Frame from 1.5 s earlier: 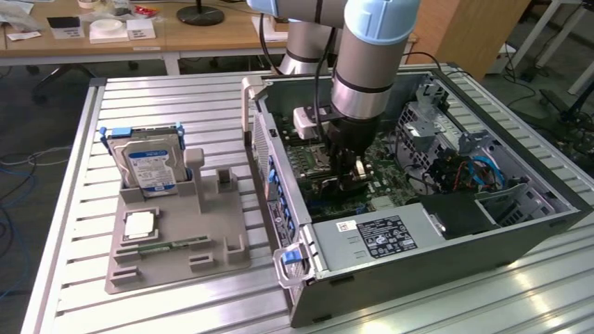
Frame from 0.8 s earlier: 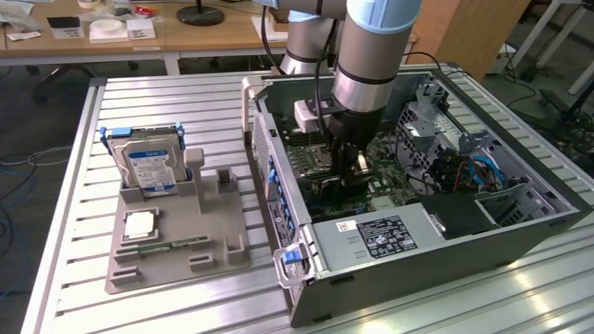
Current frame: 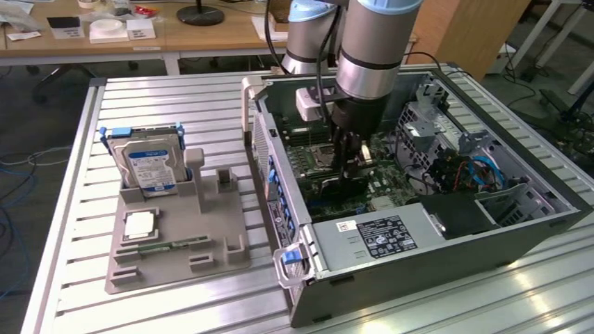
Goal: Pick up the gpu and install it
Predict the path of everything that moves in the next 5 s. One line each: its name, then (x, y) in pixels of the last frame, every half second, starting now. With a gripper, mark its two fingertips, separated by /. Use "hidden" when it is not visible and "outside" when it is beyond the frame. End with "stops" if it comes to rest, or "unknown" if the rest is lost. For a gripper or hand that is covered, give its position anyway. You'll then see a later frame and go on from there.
gripper: (337, 169)/(344, 182) (338, 166)/(344, 179) (339, 163)/(345, 176) (340, 159)/(347, 172) (341, 155)/(348, 168) (341, 155)/(348, 168) (342, 154)/(349, 167) (342, 151)/(349, 164) stops

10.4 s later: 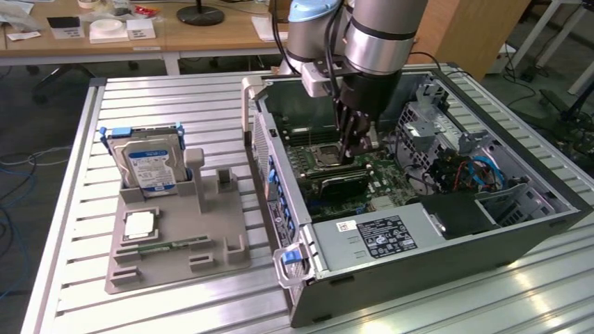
gripper: (345, 161)/(345, 162) (344, 164)/(344, 164) (342, 164)/(342, 164) (341, 166)/(341, 167) (340, 168)/(340, 169) stops

